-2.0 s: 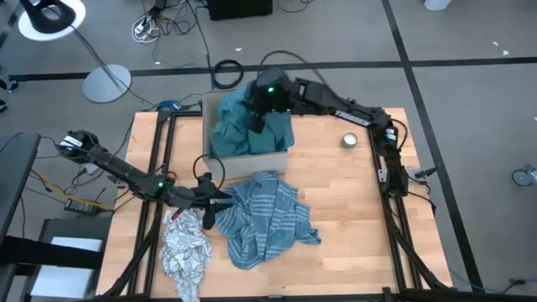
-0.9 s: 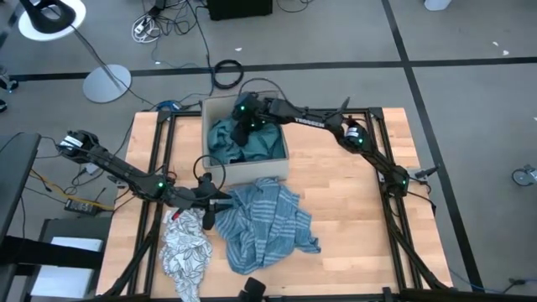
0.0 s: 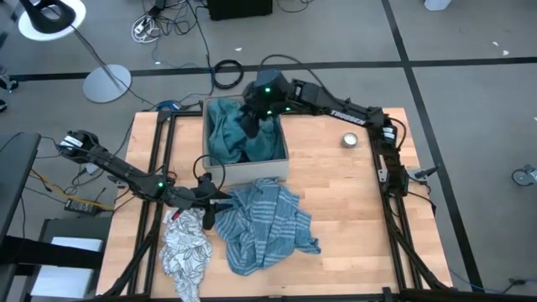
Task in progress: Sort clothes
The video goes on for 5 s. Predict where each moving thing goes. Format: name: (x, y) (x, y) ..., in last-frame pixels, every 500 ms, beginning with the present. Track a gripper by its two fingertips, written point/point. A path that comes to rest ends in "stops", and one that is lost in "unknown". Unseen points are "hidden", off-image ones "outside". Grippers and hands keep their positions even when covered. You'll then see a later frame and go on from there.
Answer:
blue striped garment: (263, 225) (263, 225) (263, 225) (263, 225) (263, 225) (263, 225) (263, 225) (263, 222) (260, 197) (247, 138) (238, 111)
robot's right gripper: (236, 117)/(241, 108) (239, 112)/(240, 110) (246, 116)/(250, 110) (275, 139)/(278, 131) (303, 177)/(307, 167) (284, 217)/(285, 208) (264, 217)/(266, 202) (262, 212)/(262, 209) (265, 183)/(266, 181) (261, 113)/(262, 112) (231, 74)/(232, 73)

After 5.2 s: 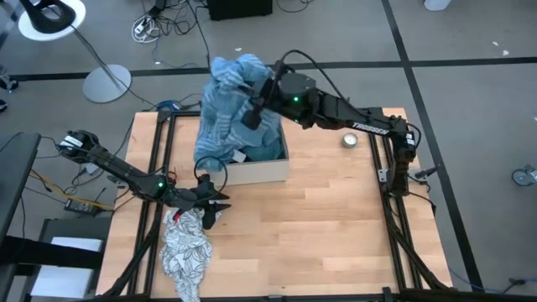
blue striped garment: (237, 112) (237, 131) stops
white patterned garment: (187, 246) (187, 246) (187, 246) (187, 246) (187, 246) (189, 243) (190, 242) (202, 225) (224, 172) (225, 105) (242, 102)
robot's left gripper: (230, 198)/(231, 206) (230, 198)/(231, 206) (229, 201)/(230, 208) (228, 202)/(230, 209) (213, 207)/(216, 214) (189, 220)/(194, 226) (186, 227)/(189, 229) (203, 205)/(203, 205) (218, 129)/(218, 129) (198, 28)/(198, 28) (243, 39)/(243, 39)
robot's right gripper: (240, 83)/(241, 82) (232, 117)/(233, 115) (232, 137)/(235, 133) (234, 128)/(240, 119) (263, 124)/(268, 112) (294, 156)/(298, 143) (308, 177)/(314, 166) (305, 191)/(309, 182) stops

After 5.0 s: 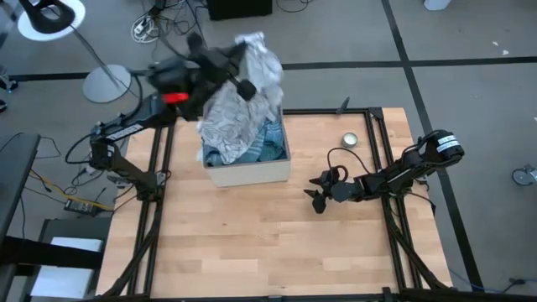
white patterned garment: (242, 102) (242, 119) (244, 130) (247, 130) (249, 128) (251, 127) (256, 127) stops
robot's left gripper: (243, 39)/(243, 39) (249, 100)/(249, 100) (259, 131)/(259, 132) (269, 122)/(273, 126) (265, 109)/(269, 115) (229, 113)/(234, 118) (243, 140)/(247, 144) (245, 128)/(249, 132) (231, 134)/(234, 141) (213, 169)/(213, 177) (216, 183)/(215, 190)
robot's right gripper: (304, 191)/(309, 182) (304, 190)/(309, 181) (305, 190)/(310, 182) (305, 190)/(310, 182) (305, 190)/(310, 182) (305, 190)/(310, 182) (304, 190)/(310, 182) (304, 190)/(309, 182) (304, 191)/(309, 181) (304, 193)/(307, 182) (309, 200)/(310, 189)

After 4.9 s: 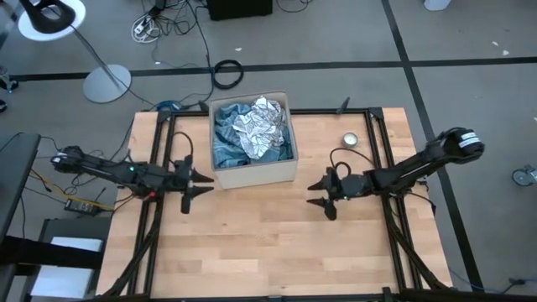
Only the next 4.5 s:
robot's right gripper: (306, 200)/(307, 189) (320, 189)/(321, 178) (329, 187)/(330, 176) (333, 191)/(333, 179) stops

